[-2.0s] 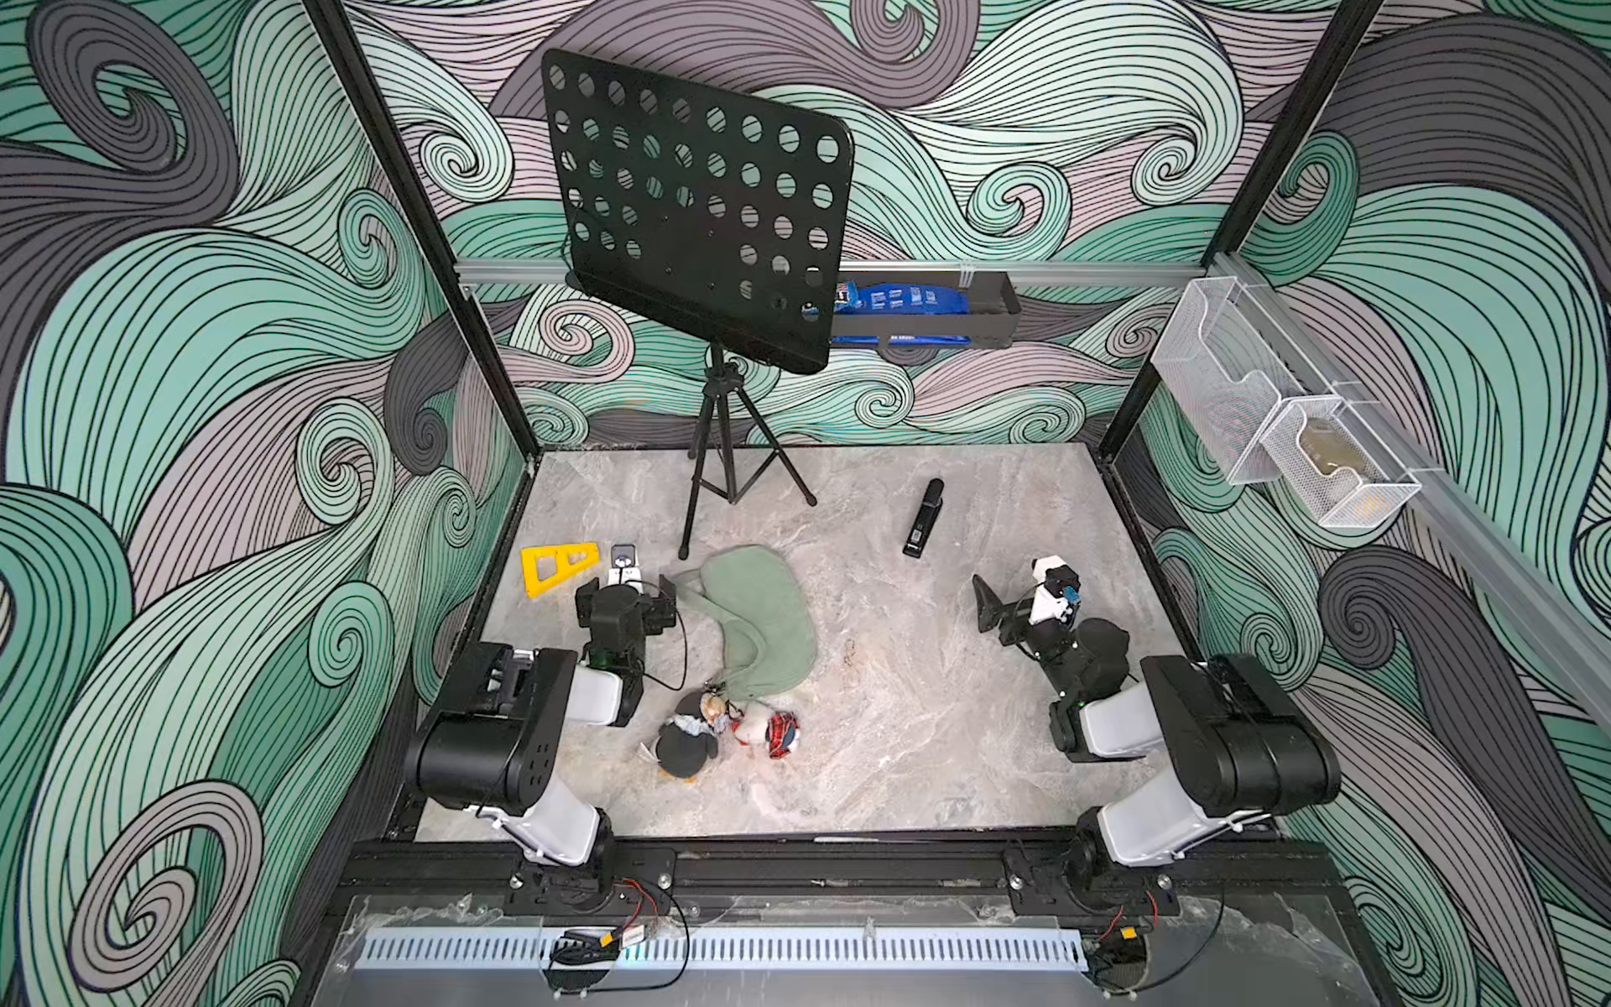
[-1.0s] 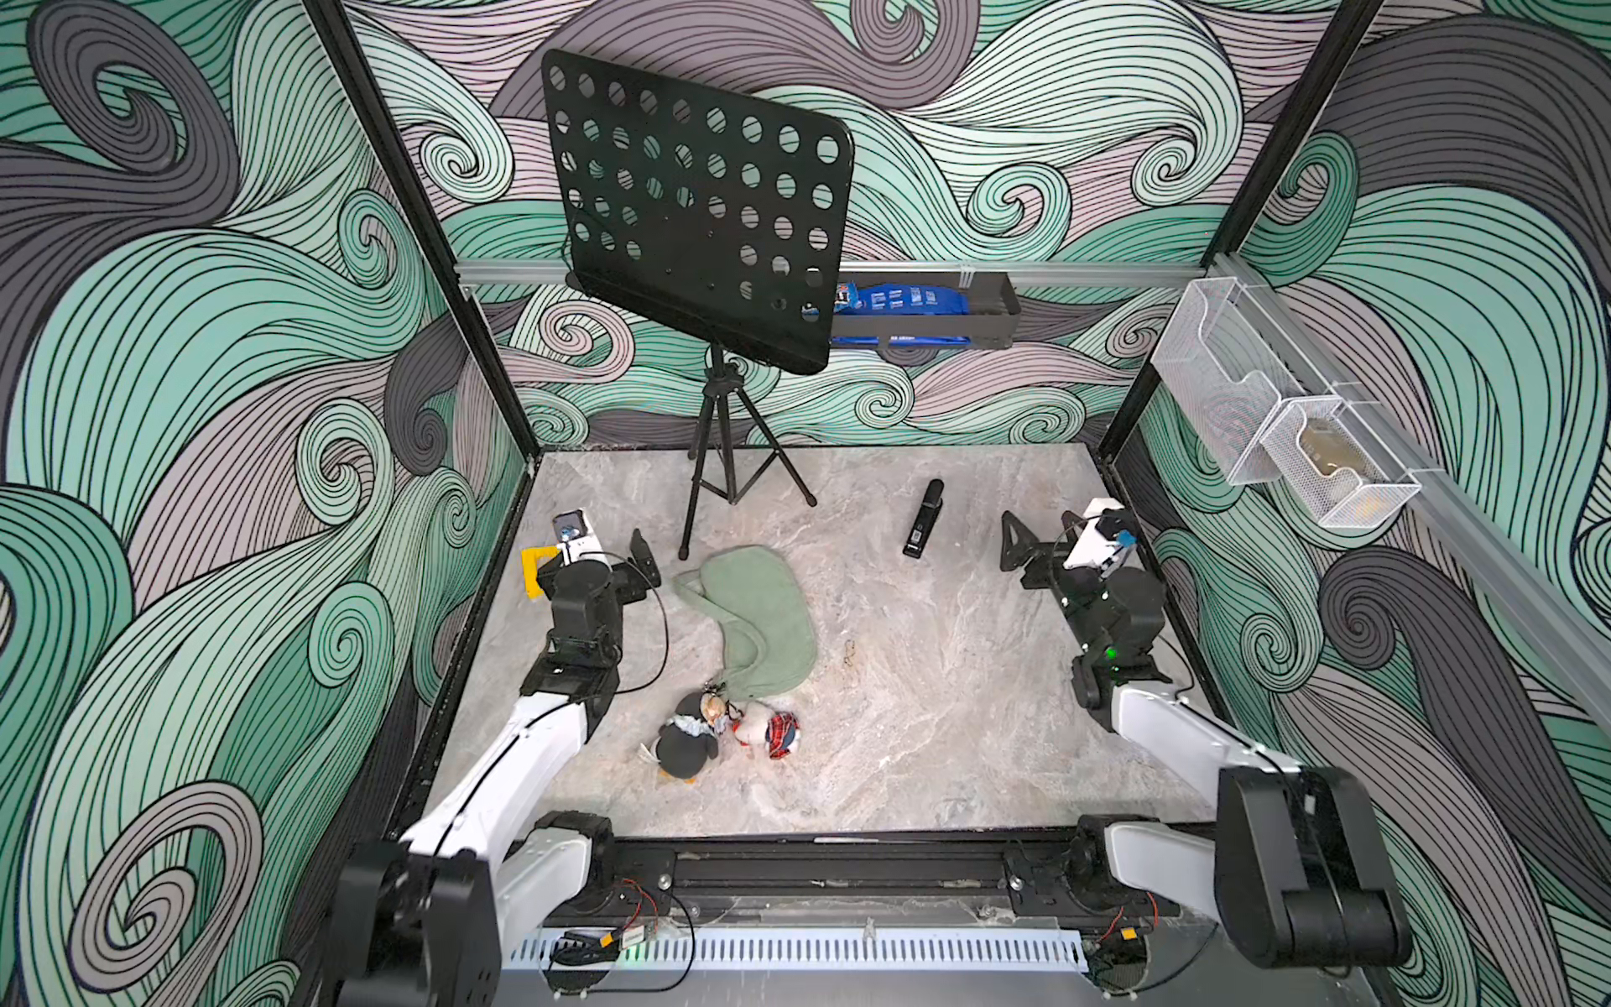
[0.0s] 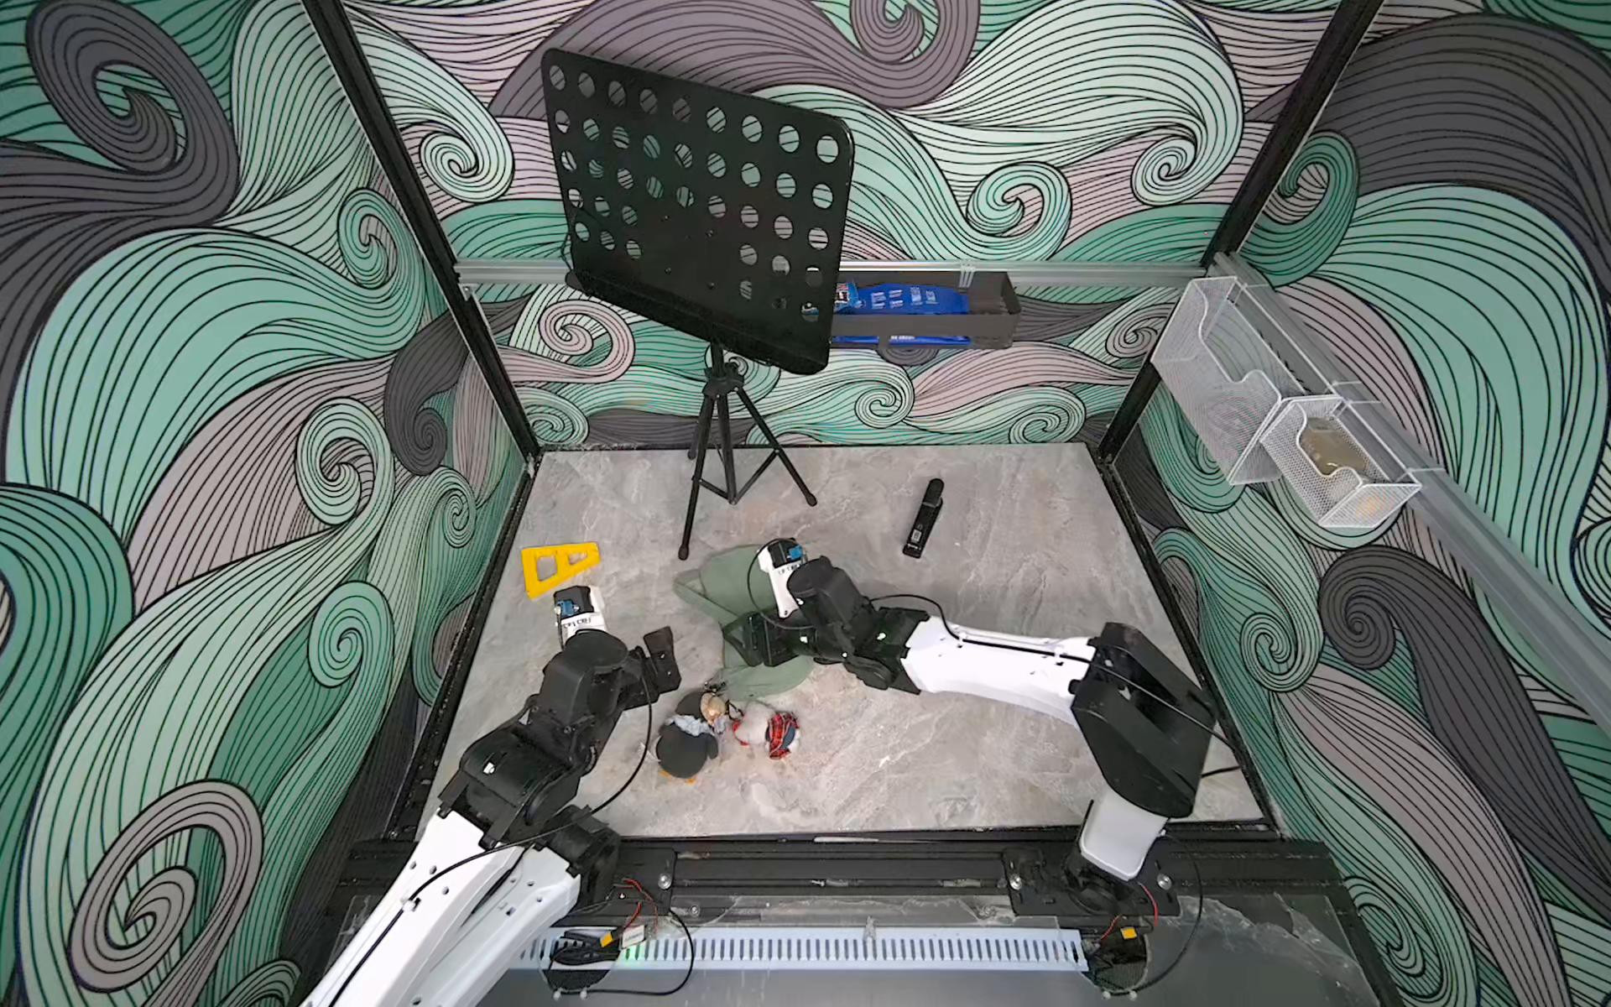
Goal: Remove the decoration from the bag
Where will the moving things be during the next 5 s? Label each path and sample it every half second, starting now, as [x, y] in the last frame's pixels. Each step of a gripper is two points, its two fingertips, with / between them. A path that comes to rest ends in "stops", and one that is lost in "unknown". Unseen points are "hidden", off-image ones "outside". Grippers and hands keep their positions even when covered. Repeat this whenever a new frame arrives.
green fabric bag: [755, 619] [753, 619] [755, 619] [790, 569] [816, 569] [827, 591] [831, 612] stops
penguin plush keychain: [690, 735] [690, 735] [690, 738] [826, 629] [832, 659] [849, 677] [843, 690] stops
red and white plush charm: [765, 730] [765, 730] [765, 730] [856, 667] [861, 703] [880, 725] [876, 740] [883, 734] stops
robot's left gripper: [600, 653]/[669, 634] [607, 656]/[676, 640] [655, 635]/[715, 635] [737, 611]/[774, 634] [815, 609]/[829, 635] [854, 611]/[859, 625] [858, 608]/[864, 628] [863, 611]/[869, 636] [866, 621]/[870, 638] stops
robot's right gripper: [727, 629]/[762, 616] [740, 648]/[768, 639] [754, 628]/[756, 627] [807, 531]/[808, 531] [855, 520]/[856, 520] [858, 539]/[858, 539] [858, 543]/[859, 543] [868, 543]/[869, 542] stops

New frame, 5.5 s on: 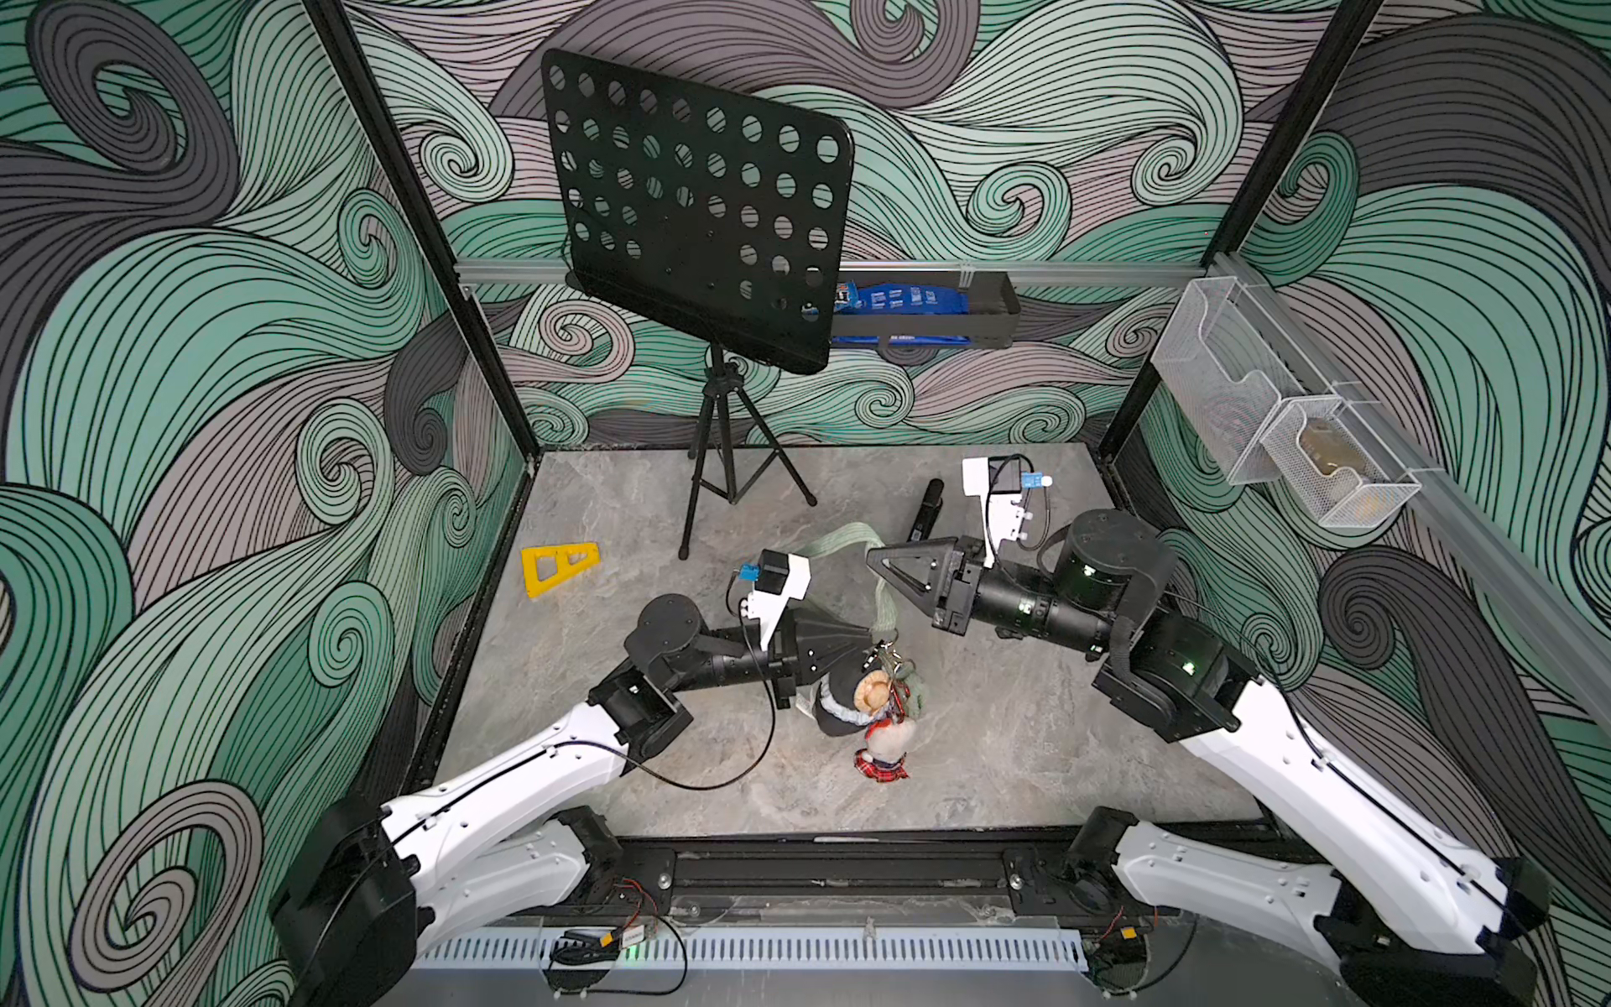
green fabric bag: [838, 612] [859, 679] [870, 685] [873, 728] [869, 740] [872, 740] [892, 738] [914, 723] [911, 728] [911, 728] [915, 677]
penguin plush keychain: [853, 695] [837, 682] [819, 710] [795, 791] [797, 859] [798, 863] [801, 860] [803, 856] [803, 853] [803, 853] [817, 781]
red and white plush charm: [886, 748] [832, 693] [825, 694] [815, 738] [813, 762] [816, 760] [831, 747] [851, 720] stops
robot's left gripper: [869, 637]/[869, 638] [825, 634]/[826, 635] [826, 640]/[826, 641] [836, 657]/[836, 659] [811, 654]/[811, 655] [801, 720]/[805, 721] [833, 697]/[859, 701] [876, 623]/[898, 623] [866, 593]/[888, 591] [860, 564]/[882, 563] [796, 568]/[820, 577]
robot's right gripper: [871, 554]/[871, 553] [919, 588]/[927, 579] [892, 650]/[891, 614] [866, 696]/[857, 652] [845, 688]/[851, 672] [868, 700]/[878, 698] [875, 669]/[878, 669] [902, 626]/[910, 629] [861, 661]/[877, 663] [853, 667]/[863, 669] [847, 583]/[847, 583]

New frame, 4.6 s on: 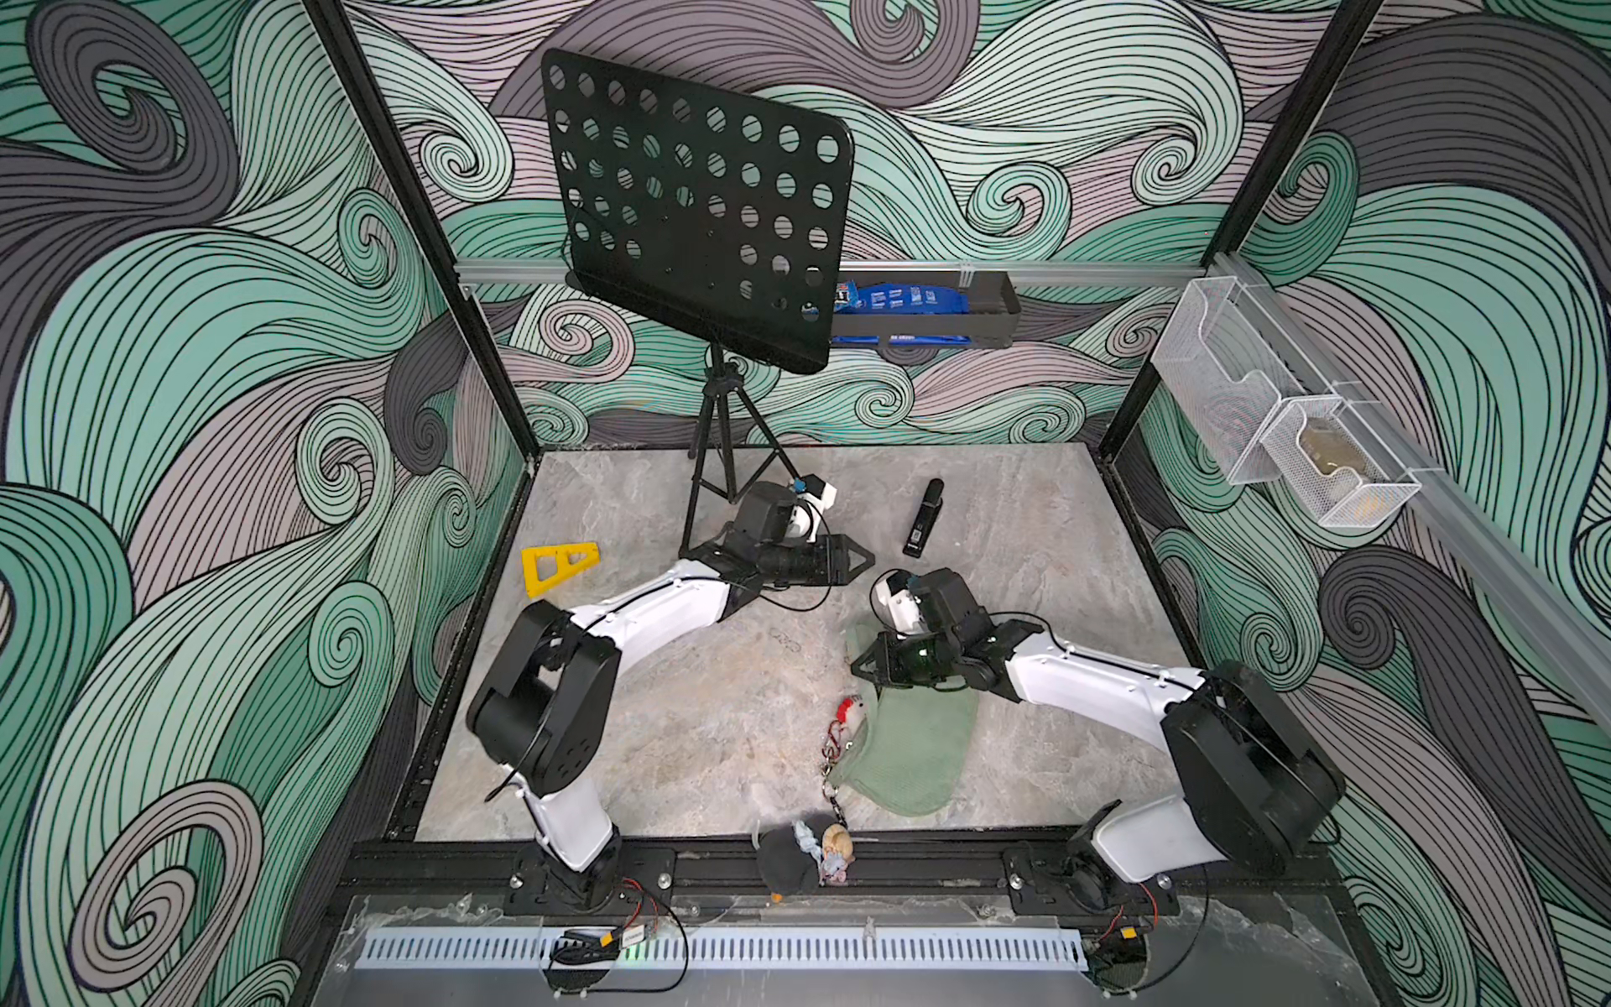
green fabric bag: [911, 728] [916, 665] [880, 569] [869, 555] [899, 549] [931, 556] [941, 621] [935, 681] [935, 699] stops
penguin plush keychain: [803, 853] [821, 763] [867, 688] [905, 718] [895, 713] [892, 709] [876, 693] [864, 696] [867, 714] stops
red and white plush charm: [848, 720] [851, 705] [866, 671] [871, 706] [883, 699] [882, 696] [882, 698] [889, 705] [895, 717] stops
robot's left gripper: [849, 562]/[872, 561] [787, 576]/[811, 589] [819, 616]/[837, 645] [864, 632]/[882, 666] [913, 631]/[926, 658] [922, 631]/[925, 637] [920, 634]/[922, 639] [922, 613]/[924, 617] [922, 633]/[923, 637] [925, 642]/[925, 646] [927, 649]/[927, 653]
robot's right gripper: [854, 669]/[854, 669] [854, 556]/[855, 556] [881, 510]/[882, 510] [896, 497]/[896, 497] [910, 491]/[910, 491] [954, 485]/[954, 485] [991, 546]/[990, 546] [965, 643]/[950, 606] [943, 654]/[927, 615] [925, 639]/[912, 613] [920, 630]/[914, 620]

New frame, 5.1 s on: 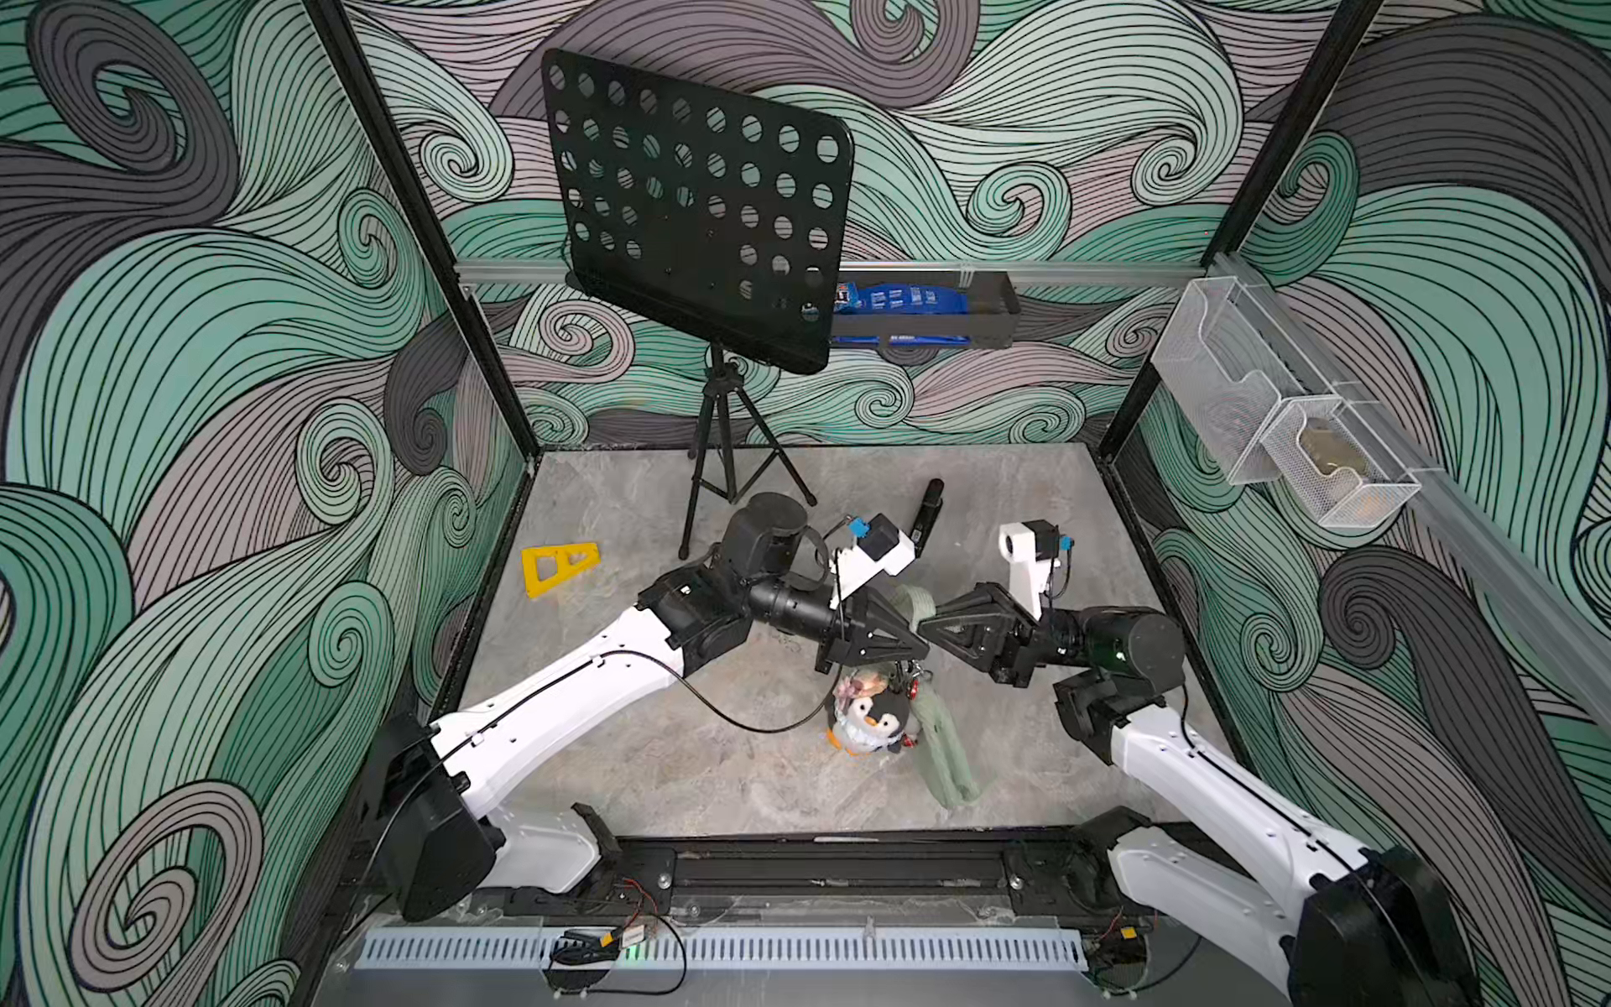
penguin plush keychain: [871, 715] [867, 701] [869, 686] [871, 686] [870, 692] [870, 691] [872, 690] [874, 684] [872, 679] [866, 668] [837, 645]
robot's left gripper: [926, 651]/[926, 655] [899, 638]/[904, 673] [893, 624]/[903, 677] [898, 625]/[909, 672] [902, 632]/[910, 670] [904, 635]/[910, 663] [907, 642]/[910, 655] [909, 643]/[911, 650] [909, 642]/[910, 648] [899, 630]/[901, 635] [834, 597]/[841, 602]

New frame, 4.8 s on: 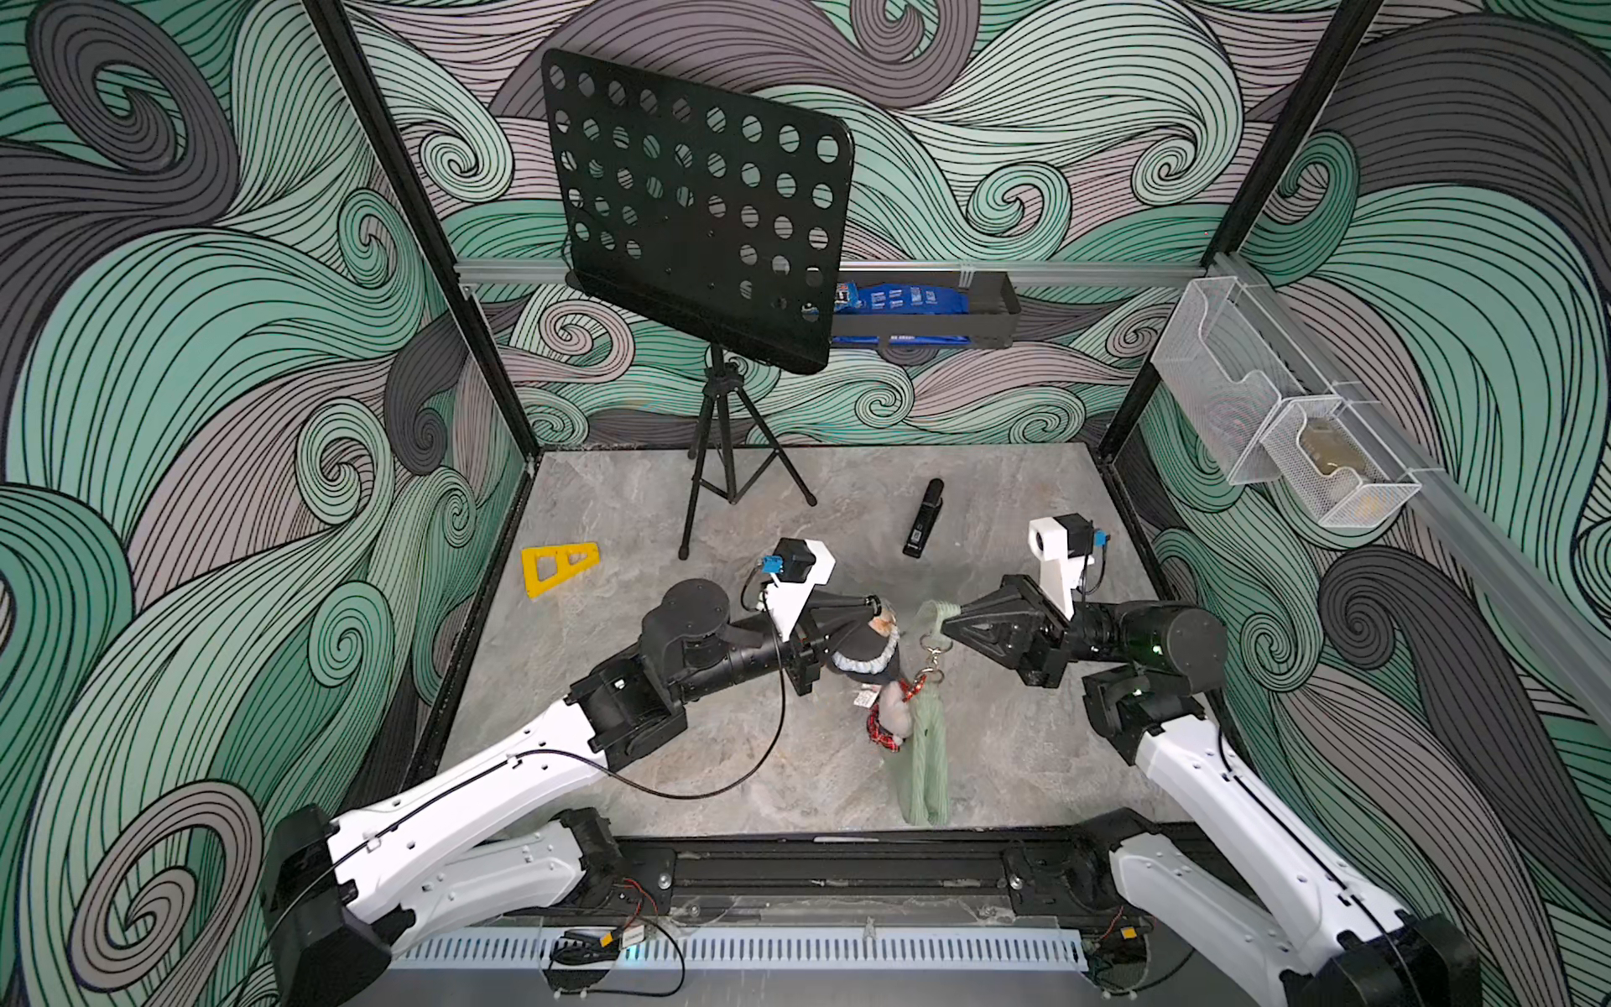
green fabric bag: [921, 730] [924, 710] [924, 712] [924, 712] [926, 712] [924, 720] [931, 712] [921, 715] [919, 710] [895, 715] [889, 727]
penguin plush keychain: [866, 655] [793, 629] [741, 615] [723, 610] stops
red and white plush charm: [889, 717] [896, 712] [896, 717] [896, 717] [896, 706] [886, 717] [894, 707] [886, 710] [876, 697] [856, 694] [853, 703]
robot's left gripper: [866, 604]/[870, 611] [786, 592]/[799, 597] [749, 601]/[765, 603] [770, 606]/[793, 613] [874, 646]/[884, 675] [910, 656]/[917, 682] [917, 667]/[919, 676] [919, 667]/[921, 672] [896, 648]/[897, 650] [875, 642]/[876, 644] [871, 657]/[872, 658]
robot's right gripper: [943, 623]/[942, 622] [945, 619]/[944, 618] [944, 621]/[944, 620] [947, 625]/[946, 624] [945, 625]/[944, 624] [941, 624]/[940, 622] [941, 618]/[940, 616] [942, 618]/[941, 617] [958, 607]/[957, 606] [973, 616]/[982, 584] [963, 638]/[965, 607]

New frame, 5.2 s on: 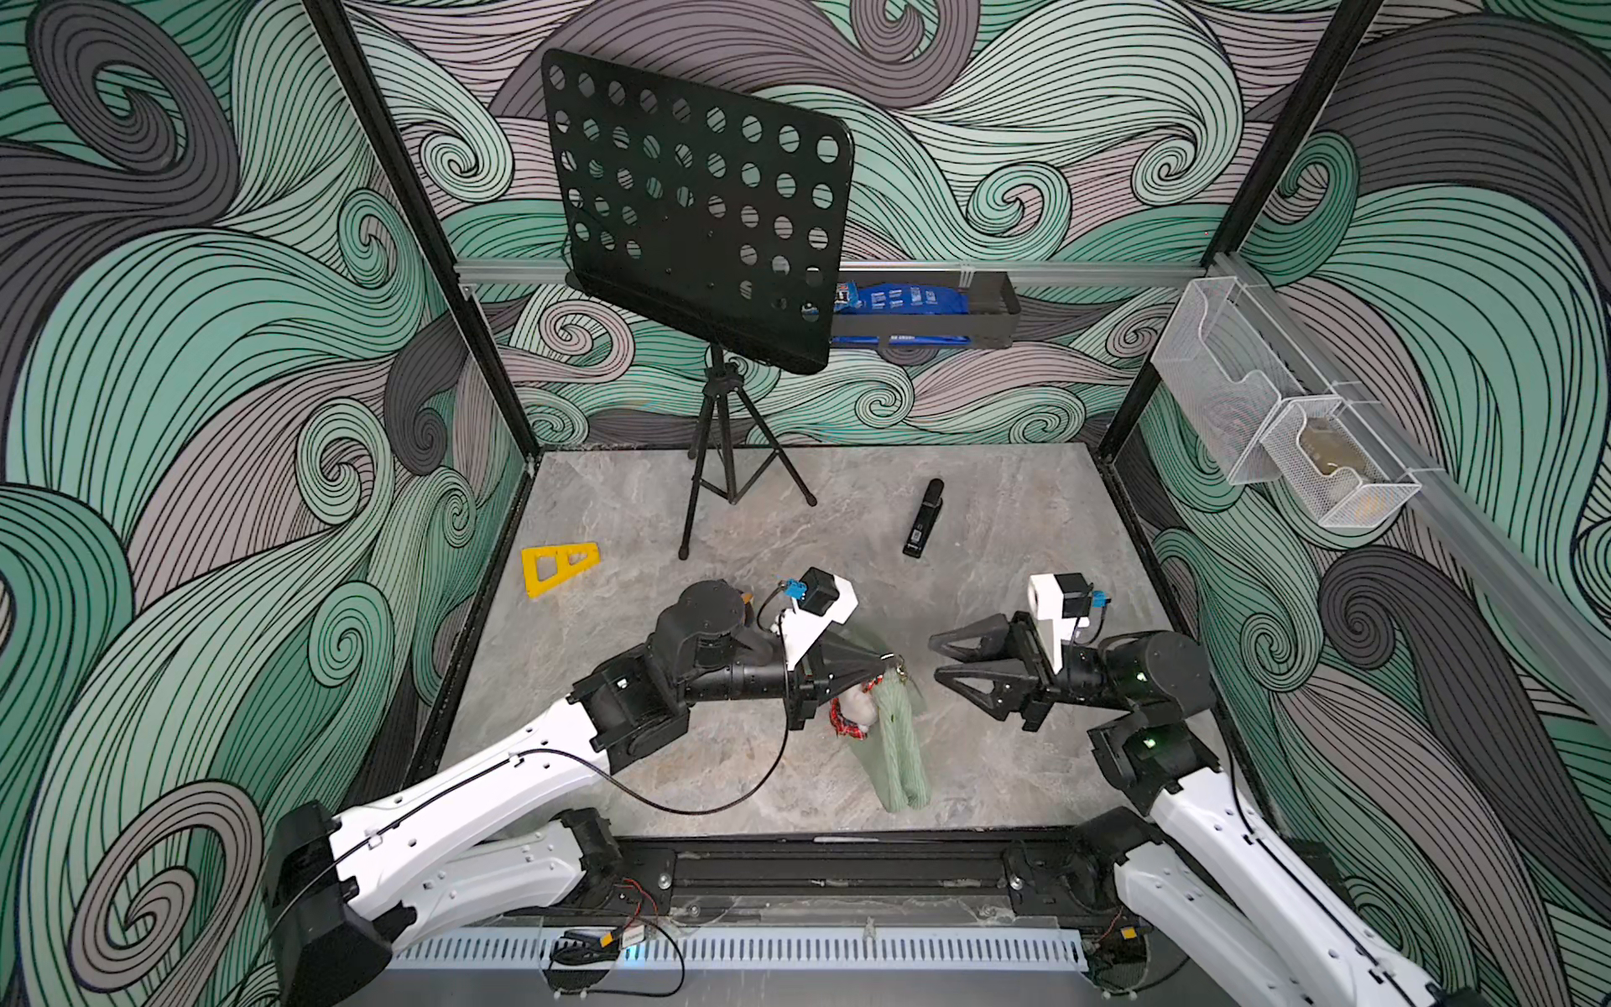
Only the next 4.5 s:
green fabric bag: [891, 733] [896, 758] [892, 745] [897, 761] [907, 795] [904, 811] [896, 793] [901, 792] [898, 784] [890, 782]
red and white plush charm: [856, 710] [858, 728] [854, 725] [858, 742] [864, 775] [858, 790] [852, 772] [854, 773] [852, 764] [847, 756]
robot's left gripper: [881, 664]/[882, 666] [885, 681]/[886, 683] [881, 678]/[881, 680] [865, 660]/[874, 708] [873, 700]/[870, 750] [878, 717]/[870, 763] [878, 727]/[871, 762] [877, 730]/[873, 751] [873, 725]/[872, 740] [869, 714]/[869, 725]
robot's right gripper: [936, 673]/[929, 644] [906, 694]/[896, 662] [899, 675]/[899, 674] [906, 686]/[906, 685] [916, 733]/[915, 732] [906, 735]/[905, 734] [900, 716]/[899, 715] stops

